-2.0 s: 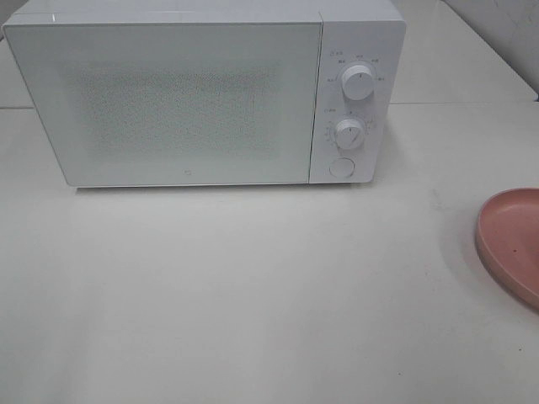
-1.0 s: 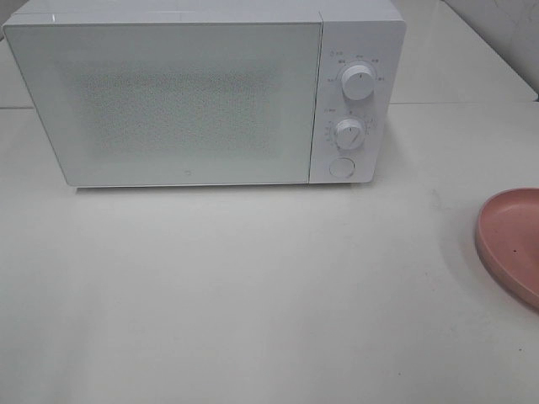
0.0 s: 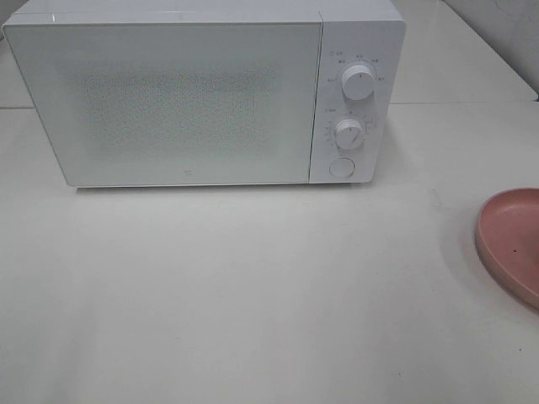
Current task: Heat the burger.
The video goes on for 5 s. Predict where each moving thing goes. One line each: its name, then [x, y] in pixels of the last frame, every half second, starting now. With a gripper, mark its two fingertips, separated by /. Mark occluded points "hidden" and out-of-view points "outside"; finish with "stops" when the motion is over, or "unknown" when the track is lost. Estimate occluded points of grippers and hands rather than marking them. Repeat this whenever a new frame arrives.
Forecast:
black robot gripper: outside outside [510, 52]/[515, 52] [486, 58]/[493, 58] [457, 76]/[464, 76] [428, 98]/[435, 98] [394, 130]/[401, 130] [360, 175]/[367, 175] [377, 175]/[383, 178] [390, 174]/[393, 179] [385, 179]/[387, 185]

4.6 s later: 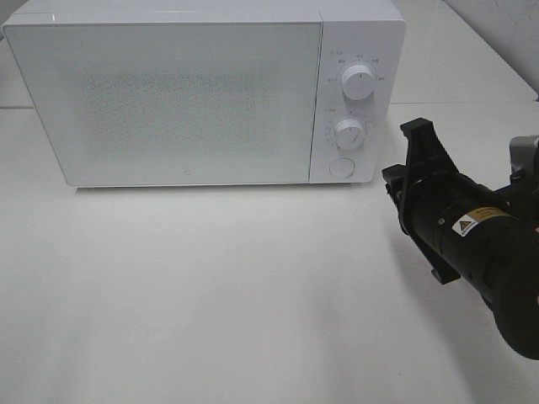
white microwave door: [174, 103] [174, 103] [174, 103] [174, 103] [174, 103] [174, 103] [174, 103] [174, 103] [174, 103] [158, 129] [115, 178]
black robot gripper: [392, 173]/[395, 179] [383, 180]/[386, 187] [374, 187]/[376, 194] [364, 185]/[366, 191] [354, 176]/[355, 182] [347, 169]/[348, 175] [345, 167]/[346, 173] [342, 167]/[343, 173] [339, 164]/[340, 170] stops

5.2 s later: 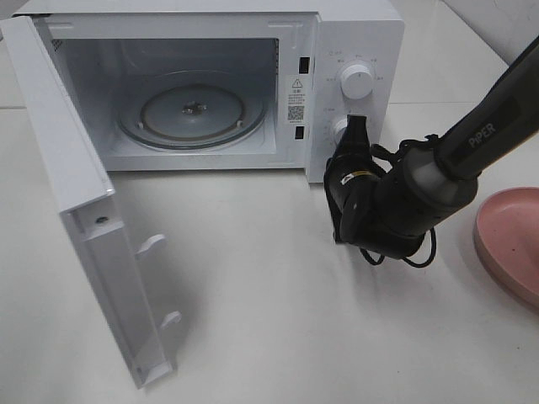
white microwave door: [81, 195] [45, 215] stops
black robot gripper: [336, 164]/[337, 170] [339, 163]/[339, 169] [342, 176]/[344, 182] [345, 200]/[348, 205] [369, 237]/[376, 240] [433, 252]/[443, 252] [490, 242]/[510, 236] [485, 230]/[537, 215] [470, 249]/[537, 227] [457, 261]/[530, 240] [449, 276]/[517, 257]

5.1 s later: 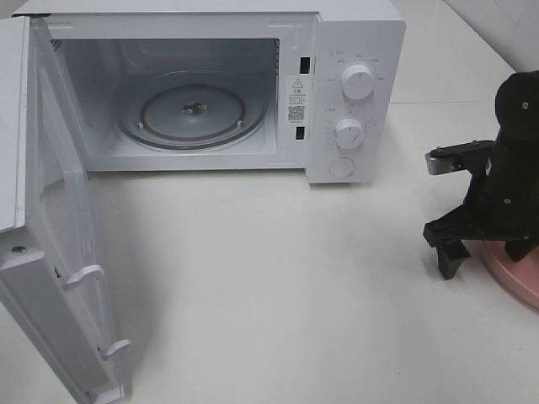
pink plate: [537, 251] [537, 251] [537, 250] [537, 249] [537, 241] [537, 231] hidden hidden [537, 237] [527, 241] [500, 248]
burger: hidden hidden hidden hidden hidden hidden hidden hidden hidden [537, 200] [523, 205]
black robot gripper: [447, 279]/[515, 260] [472, 271]/[499, 263] [482, 274]/[503, 264] [492, 276]/[506, 266] [502, 275]/[514, 264] [512, 272]/[524, 263] [531, 294]/[537, 282] [537, 306]/[537, 293] [537, 311]/[537, 298] [526, 320]/[528, 306] [509, 329]/[511, 316]

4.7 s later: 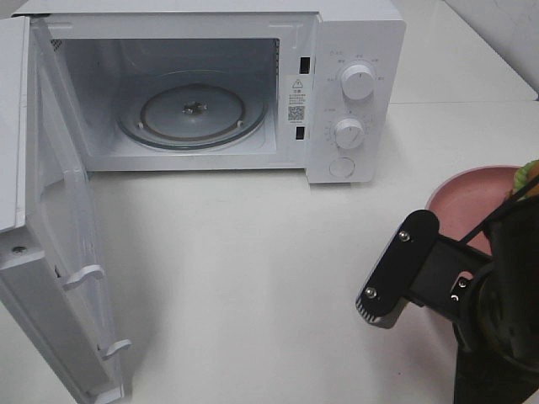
pink plate: [519, 244] [488, 251] [455, 257] [419, 260] [379, 266] [327, 277] [295, 272] [293, 263] [280, 256] [268, 246] [252, 221]
burger: [537, 200] [513, 208] [477, 211] [426, 207] [374, 206] [316, 215] [280, 213] [275, 209] [262, 202] [253, 192] [242, 168]
black robot gripper: [518, 324]/[520, 311] [503, 333]/[504, 320] [484, 340]/[484, 326] [456, 343]/[456, 329] [427, 346]/[427, 333] [387, 351]/[387, 338] [363, 332]/[363, 319] [365, 311]/[365, 298] [358, 291]/[360, 278] [350, 272]/[352, 259] [331, 244]/[333, 231]

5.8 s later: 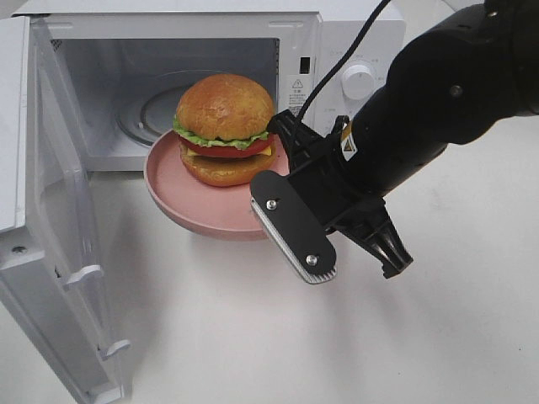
pink plate: [228, 180] [220, 171] [211, 161] [202, 151] [194, 150] [185, 142] [177, 130] [177, 113] [176, 109] [175, 96] [175, 88]
burger: [225, 129] [217, 121] [210, 114] [202, 107] [194, 109] [185, 104] [178, 91] [175, 77] [174, 74] [173, 62] [172, 55]
black robot gripper: [300, 199]/[302, 187] [286, 190]/[287, 179] [271, 182]/[272, 171] [257, 173]/[258, 163] [243, 176]/[244, 166] [226, 169]/[227, 159] [209, 156]/[210, 146] [199, 141]/[199, 132] [191, 135]/[191, 127] [192, 124]/[192, 116] [192, 118]/[192, 109]

